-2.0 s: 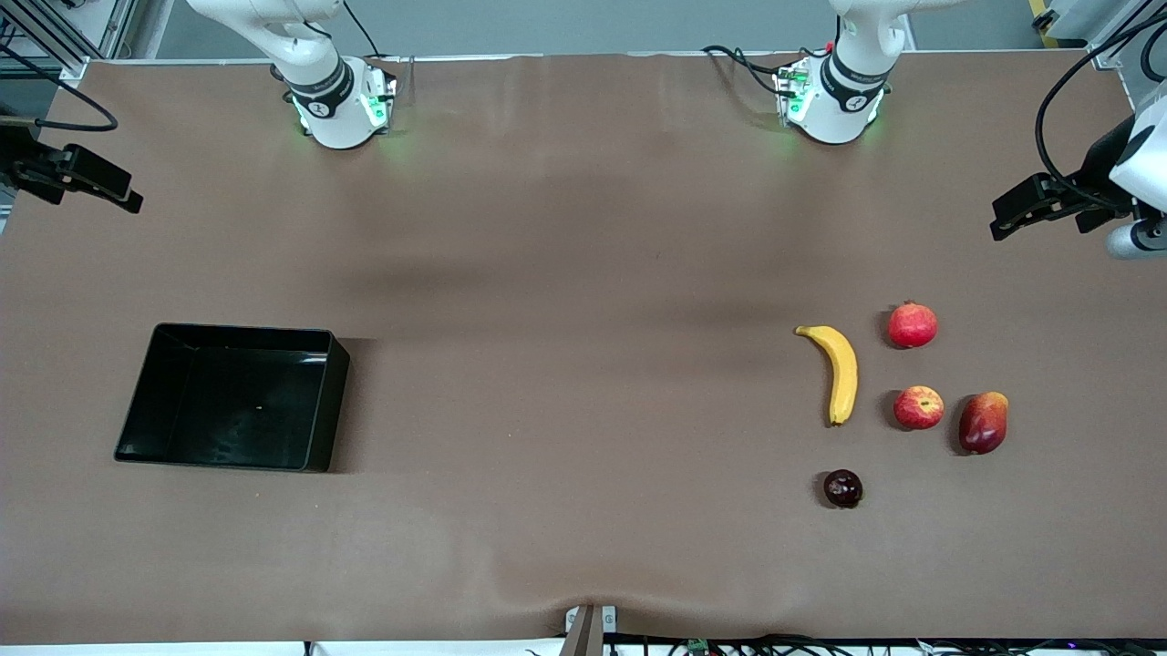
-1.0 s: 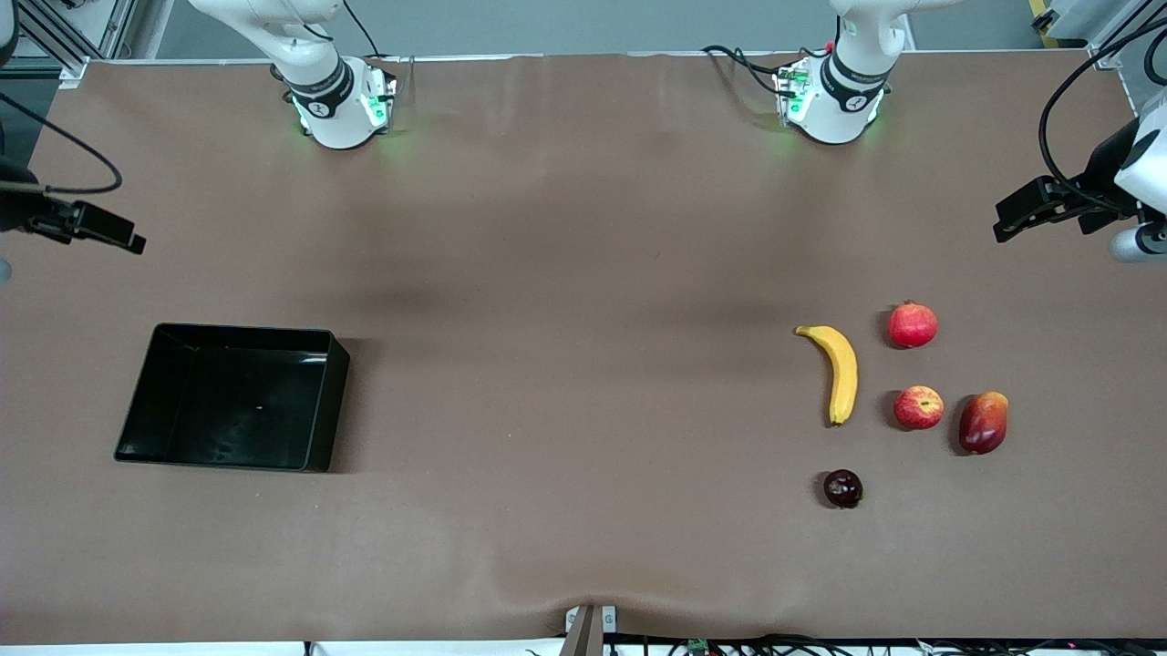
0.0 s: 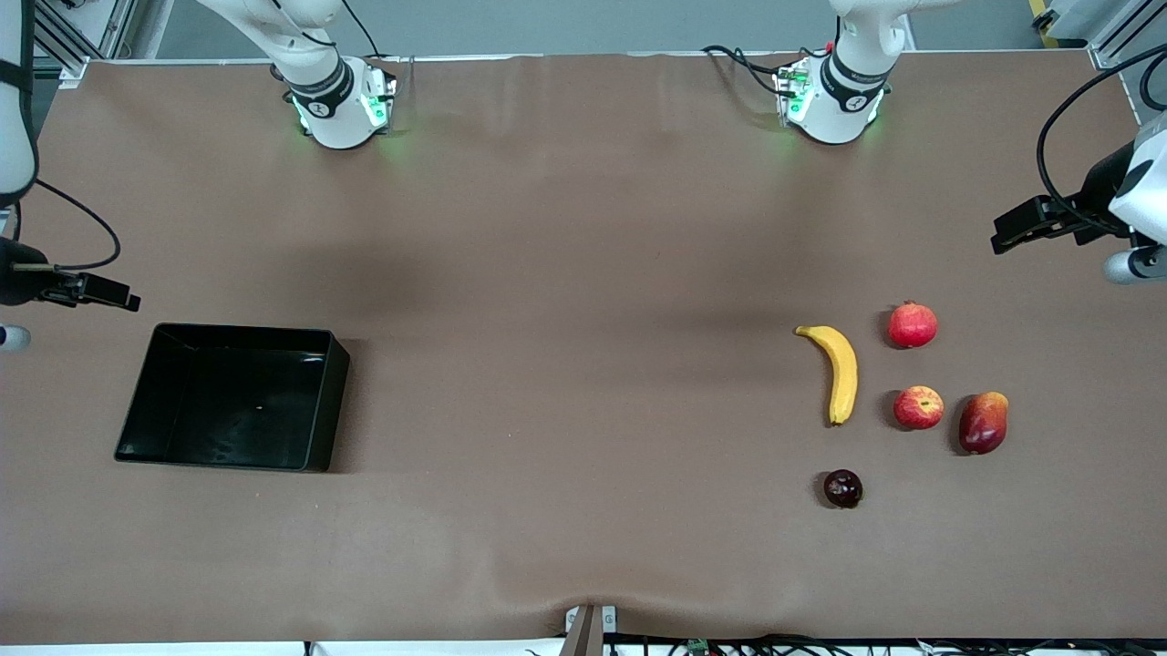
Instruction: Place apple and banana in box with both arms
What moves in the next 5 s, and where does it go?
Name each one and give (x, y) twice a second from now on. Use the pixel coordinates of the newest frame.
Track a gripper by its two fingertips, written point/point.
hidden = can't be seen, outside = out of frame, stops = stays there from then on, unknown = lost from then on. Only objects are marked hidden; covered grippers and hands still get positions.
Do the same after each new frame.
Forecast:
black box: (233, 397) (233, 397) (233, 397) (233, 397) (235, 396) (240, 391) (289, 395) (400, 402) (552, 370) (614, 354) (628, 350)
red-yellow apple: (919, 408) (919, 408) (919, 408) (919, 408) (919, 408) (919, 408) (919, 408) (922, 410) (921, 411) (913, 407) (851, 388)
robot's left gripper: (996, 248)/(1071, 239) (970, 267)/(1041, 258) (930, 336)/(992, 329) (912, 378)/(970, 374) (900, 399)/(954, 395) (902, 408)/(955, 407) (900, 410)/(953, 410) (904, 411)/(957, 411) (903, 413)/(947, 413) (904, 416)/(948, 417) (837, 394)/(882, 391)
robot's right gripper: (76, 300)/(134, 304) (97, 340)/(150, 342) (113, 366)/(160, 365) (131, 376)/(177, 374) (157, 386)/(172, 386) (154, 394)/(156, 394) (198, 402)/(199, 401) (310, 399)/(312, 399) (454, 369)/(456, 369) (534, 338)/(536, 338) (541, 342)/(542, 342)

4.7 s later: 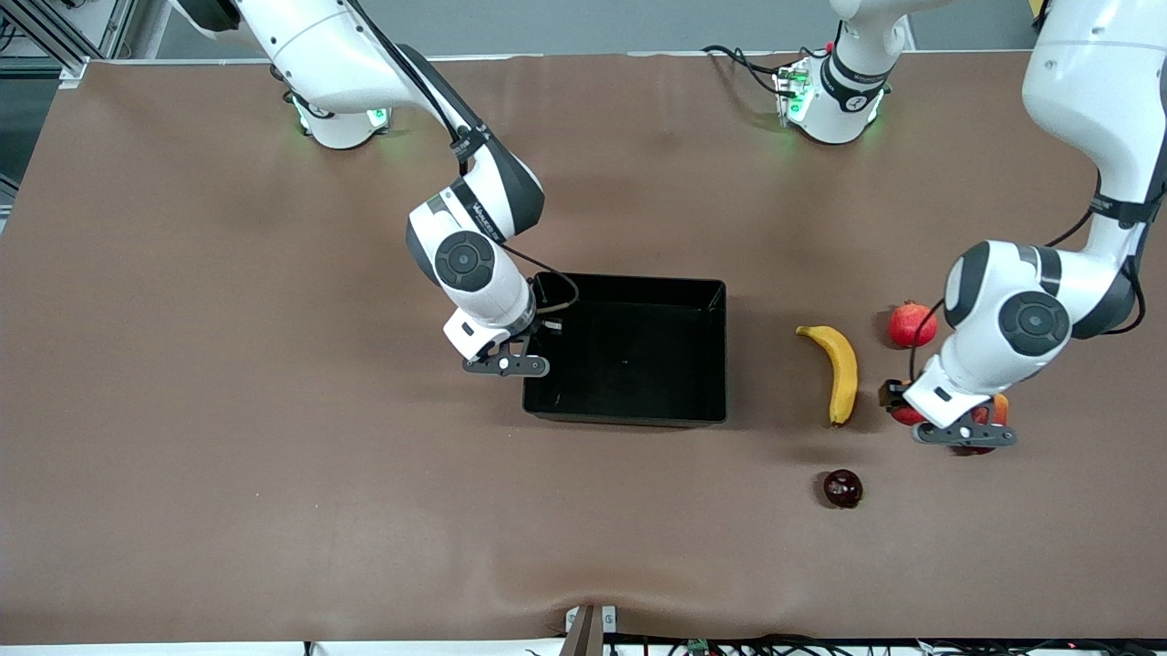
red-yellow apple: (908, 405) (813, 377) (729, 357) hidden hidden (677, 346) hidden (675, 348) stops
robot's left gripper: (891, 408)/(936, 409) (801, 384)/(845, 379) (718, 365)/(761, 354) (650, 339)/(690, 328) (656, 349)/(694, 337) (655, 357)/(691, 344) (649, 379)/(695, 360) (711, 397)/(761, 369) (809, 409)/(863, 385) (867, 401)/(921, 383) (851, 392)/(902, 376)
robot's right gripper: (534, 341)/(536, 341) (539, 343)/(545, 343) (507, 351)/(550, 353) (439, 370)/(491, 378) (310, 356)/(366, 361) (179, 314)/(240, 314) (86, 247)/(154, 244) (69, 212)/(144, 212) (49, 203)/(123, 206) stops

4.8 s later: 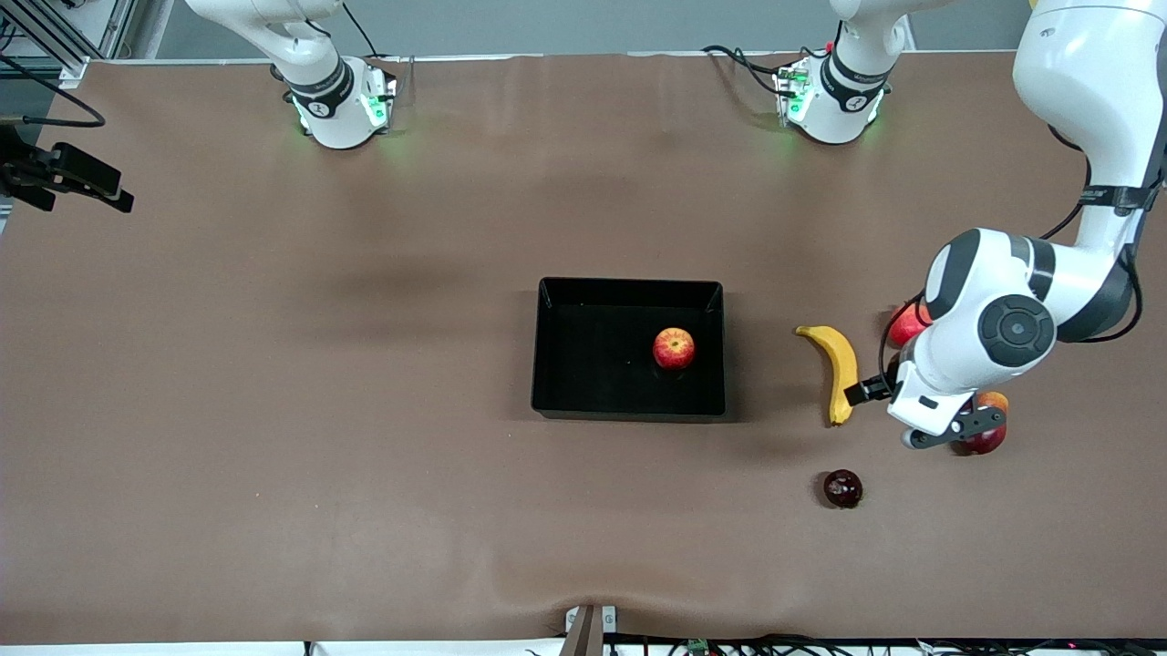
yellow banana: (837, 370) (837, 370) (837, 370) (837, 370) (837, 370) (834, 374) (824, 371) (778, 358) (674, 343) (629, 347) (604, 349)
robot's left gripper: (858, 398)/(910, 381) (846, 388)/(896, 373) (838, 386)/(886, 372) (822, 377)/(860, 366) (828, 371)/(865, 361) (830, 371)/(850, 366) (824, 368)/(846, 364) (778, 356)/(802, 351) (668, 341)/(690, 332) (618, 347)/(638, 337) (596, 347)/(615, 337)

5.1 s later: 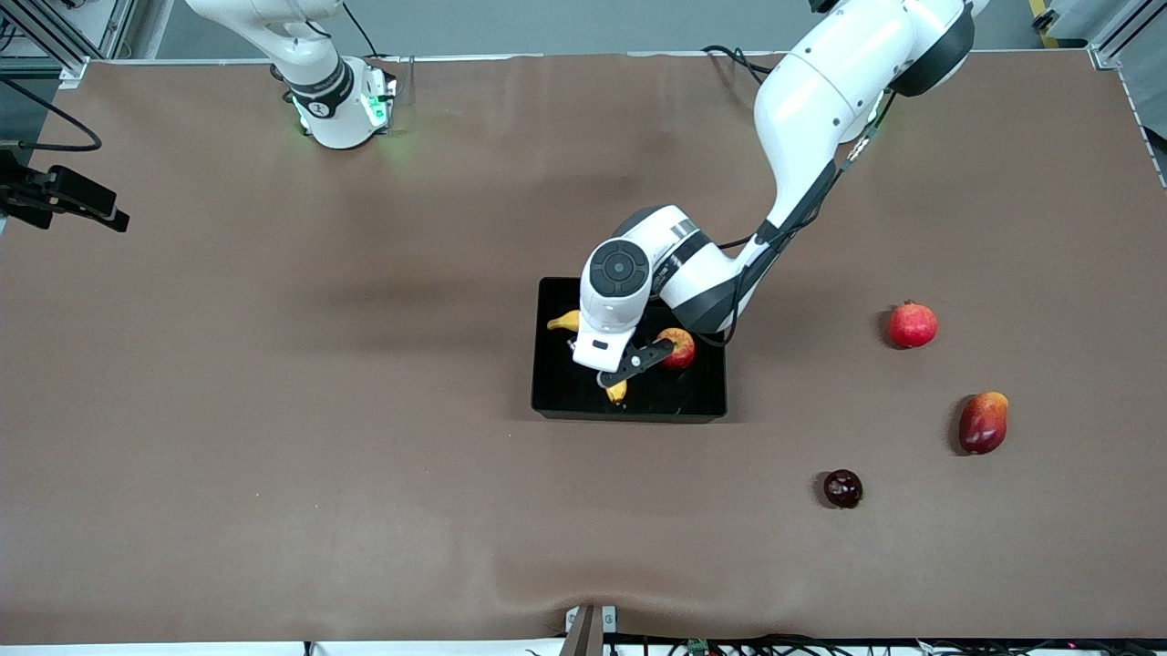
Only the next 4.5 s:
robot's left gripper: (594, 349)/(612, 339) (589, 354)/(607, 344) (584, 363)/(615, 346) (585, 374)/(629, 349) (683, 379)/(736, 349) (837, 360)/(898, 329) (942, 315)/(1014, 290) (984, 285)/(1063, 266) (994, 251)/(1073, 235) (984, 221)/(1063, 209)

